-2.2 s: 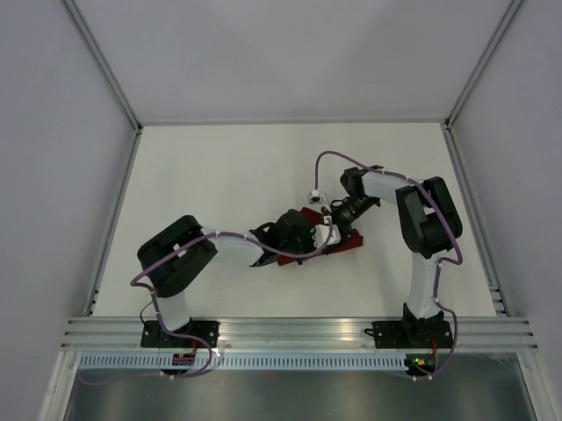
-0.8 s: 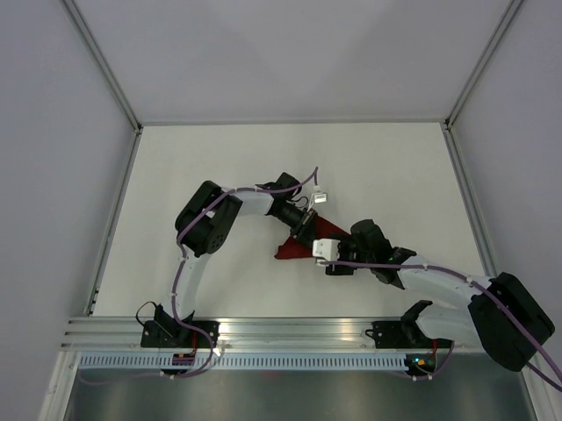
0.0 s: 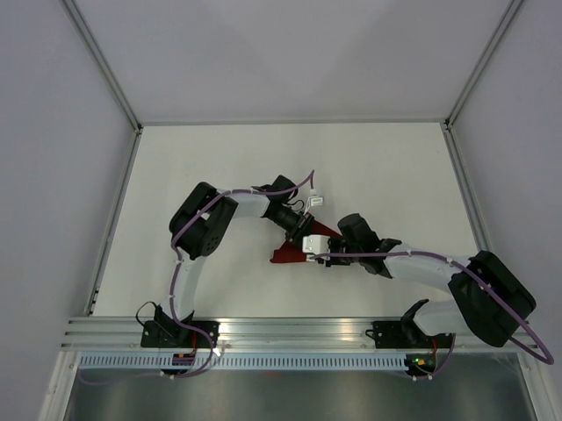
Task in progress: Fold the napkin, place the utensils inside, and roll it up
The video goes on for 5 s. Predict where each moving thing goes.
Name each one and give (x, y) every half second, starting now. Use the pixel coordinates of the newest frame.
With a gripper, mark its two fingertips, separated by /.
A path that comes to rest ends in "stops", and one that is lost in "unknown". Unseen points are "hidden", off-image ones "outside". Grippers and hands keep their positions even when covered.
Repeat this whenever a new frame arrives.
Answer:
robot's left gripper: (313, 254)/(314, 255) (298, 229)/(301, 232) (288, 220)/(295, 225) (312, 244)/(317, 253) (314, 244)/(319, 257) (320, 250)/(320, 253) (322, 248)/(323, 251) (323, 246)/(323, 249) (323, 245)/(323, 246) (324, 250)/(325, 250) (323, 251)/(324, 253)
robot's right gripper: (325, 254)/(325, 248) (325, 254)/(325, 247) (325, 251)/(325, 247) (325, 250)/(325, 247) (325, 253)/(325, 251) (327, 253)/(327, 251) (330, 252)/(331, 244) (344, 226)/(349, 217) (348, 242)/(354, 226) (329, 261)/(331, 242) (327, 252)/(328, 244)

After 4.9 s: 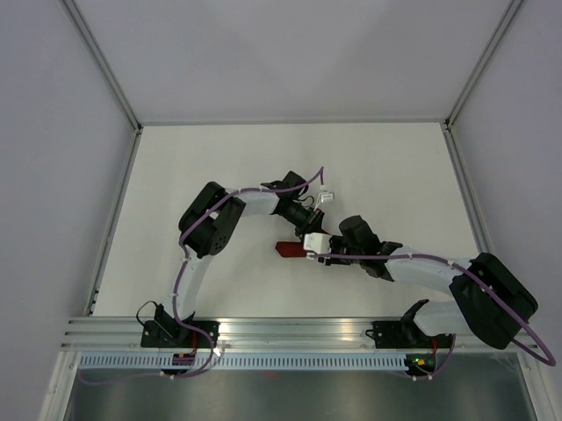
dark red napkin: (319, 247) (316, 249) (316, 247) (318, 243) (319, 245) (319, 246) (319, 246) (319, 244) (318, 238) (317, 232) (317, 231)
robot's left gripper: (323, 251)/(324, 253) (313, 248)/(315, 250) (294, 223)/(296, 226) (300, 230)/(306, 236) (318, 238)/(323, 248) (319, 245)/(323, 258) (323, 245)/(324, 252) (323, 241)/(324, 248) (319, 237)/(321, 243) (320, 231)/(322, 235) (321, 231)/(323, 234)
robot's right gripper: (327, 252)/(328, 244) (324, 253)/(324, 246) (324, 251)/(324, 245) (324, 247)/(324, 243) (325, 249)/(325, 247) (326, 250)/(326, 249) (326, 250)/(326, 248) (327, 246)/(328, 242) (339, 209)/(343, 202) (354, 210)/(360, 202) (359, 227)/(366, 213)

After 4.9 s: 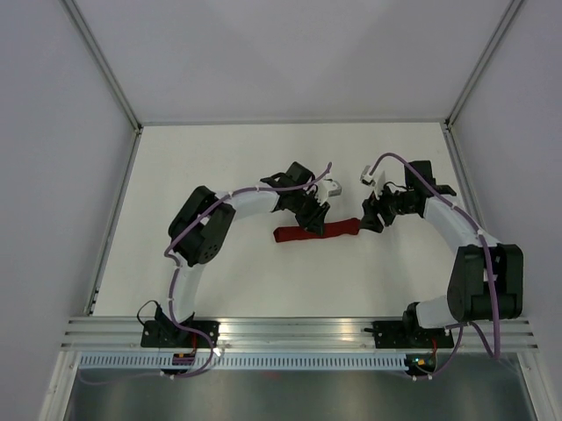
dark red napkin: (317, 231) (317, 232) (315, 238) (314, 239) (311, 237) (306, 226) (301, 212) (295, 203) stops
robot's left gripper: (320, 231)/(323, 234) (321, 232)/(323, 234) (321, 240)/(323, 242) (318, 241)/(320, 243) (315, 235)/(319, 238) (292, 186)/(298, 188) (270, 204)/(277, 203) (277, 205)/(284, 203) (282, 194)/(289, 192) stops
robot's right gripper: (359, 225)/(366, 212) (342, 241)/(347, 219) (332, 248)/(333, 226) (323, 251)/(325, 231) (321, 244)/(324, 231) (316, 238)/(321, 227) (304, 220)/(312, 213) (291, 211)/(300, 207) (285, 213)/(296, 209) (288, 214)/(300, 210) (290, 216)/(303, 212)

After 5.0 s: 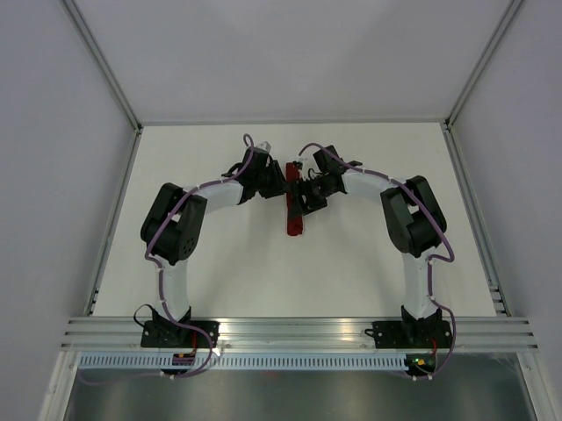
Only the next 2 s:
robot's left gripper: (285, 192)/(291, 190) (285, 192)/(292, 190) (285, 192)/(292, 190) (274, 187)/(281, 184) (242, 183)/(254, 182)
robot's right gripper: (291, 216)/(303, 213) (290, 217)/(302, 213) (292, 214)/(304, 210) (308, 197)/(321, 194) (378, 177)/(393, 174)

